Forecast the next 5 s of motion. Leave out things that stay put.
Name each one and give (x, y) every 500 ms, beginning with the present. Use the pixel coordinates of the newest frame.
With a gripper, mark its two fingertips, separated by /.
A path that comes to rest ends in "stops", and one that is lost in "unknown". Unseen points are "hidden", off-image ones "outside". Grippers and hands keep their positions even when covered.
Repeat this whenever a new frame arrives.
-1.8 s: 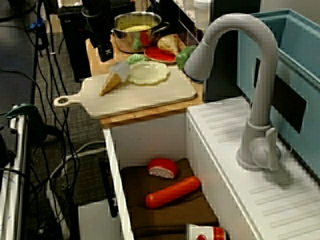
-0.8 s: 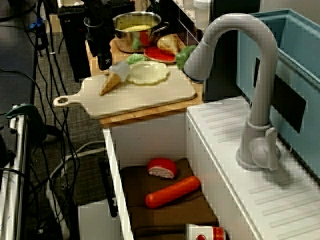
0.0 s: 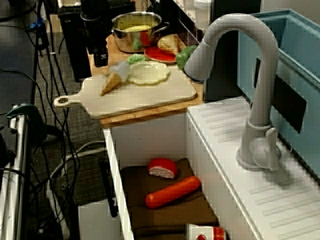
toy ice cream cone: (115, 77) (115, 77) (115, 77) (124, 79) (144, 96) (149, 160) (150, 176) stops
red and white toy sushi: (162, 168) (162, 168) (162, 168) (162, 168) (162, 168) (169, 166) (171, 164) stops
black robot gripper: (93, 53)/(102, 65) (96, 53)/(105, 66) (101, 55)/(111, 68) (119, 69)/(130, 75) (139, 86)/(145, 89) (146, 91)/(150, 92) (137, 73)/(141, 74) (121, 56)/(133, 62) (116, 52)/(130, 60) (115, 50)/(129, 59) (114, 49)/(127, 58)

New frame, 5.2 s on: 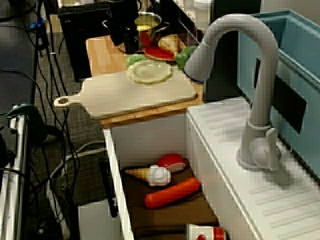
black robot gripper: (118, 44)/(132, 53) (125, 45)/(141, 53) (132, 53)/(147, 63) (135, 58)/(150, 67) (137, 61)/(147, 66) (140, 62)/(144, 64) (143, 65)/(146, 66) (144, 68)/(147, 69) (144, 71)/(147, 72) (142, 73)/(145, 74) (138, 74)/(141, 76)

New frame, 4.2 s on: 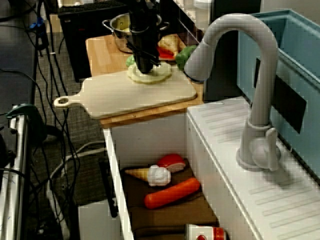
pale yellow scalloped plate: (150, 71) (147, 72) (145, 72) (143, 72) (142, 73) stops
black robot gripper: (144, 71)/(147, 73) (140, 73)/(143, 74) (136, 75)/(139, 76) (132, 77)/(135, 78) (125, 78)/(128, 80) (119, 80)/(122, 82) (120, 74)/(123, 76) (121, 68)/(123, 69) (123, 62)/(126, 63) (126, 62)/(129, 63) (128, 64)/(131, 64)

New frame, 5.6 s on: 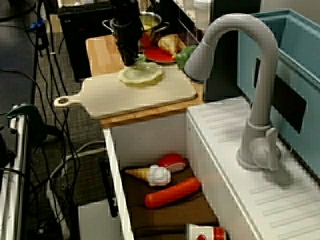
pale yellow scalloped plate: (141, 73) (141, 74) (141, 74) (141, 74) (141, 74) (141, 74) (141, 74) (151, 79) stops
black robot gripper: (127, 64)/(130, 65) (128, 62)/(131, 63) (128, 60)/(131, 61) (129, 60)/(131, 61) (129, 60)/(131, 61) (129, 60)/(132, 61) (130, 61)/(133, 62) (128, 73)/(130, 74) (126, 70)/(129, 71) (126, 65)/(129, 66) (133, 59)/(136, 61)

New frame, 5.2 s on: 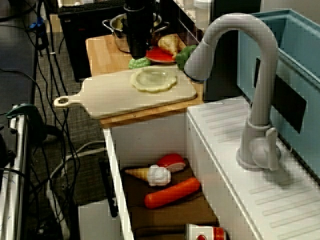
pale yellow scalloped plate: (154, 79) (154, 79) (154, 79) (154, 79) (154, 79) (154, 79) (155, 82) (157, 85) stops
red plate: (161, 55) (161, 55) (161, 55) (161, 55) (161, 55) (164, 50) (166, 49) stops
toy chicken drumstick: (169, 45) (169, 45) (169, 45) (169, 45) (168, 45) (156, 50) (150, 53) (146, 53) stops
bumpy light green toy vegetable: (139, 63) (139, 63) (139, 63) (139, 63) (139, 63) (135, 64) (133, 64) stops
black robot gripper: (137, 57)/(140, 58) (143, 58)/(146, 60) (150, 60)/(153, 61) (153, 60)/(155, 61) (152, 62)/(154, 63) (150, 64)/(153, 66) (146, 68)/(149, 70) (143, 72)/(145, 74) (139, 75)/(142, 76) (138, 68)/(141, 70) (136, 66)/(139, 68)

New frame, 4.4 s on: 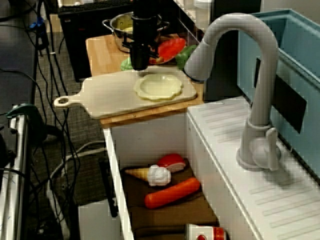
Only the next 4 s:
black robot gripper: (138, 68)/(141, 70) (137, 67)/(140, 69) (135, 65)/(138, 67) (143, 62)/(146, 64) (148, 65)/(151, 67) (150, 69)/(153, 71) (152, 71)/(154, 73) (153, 72)/(155, 74) (153, 77)/(156, 79)

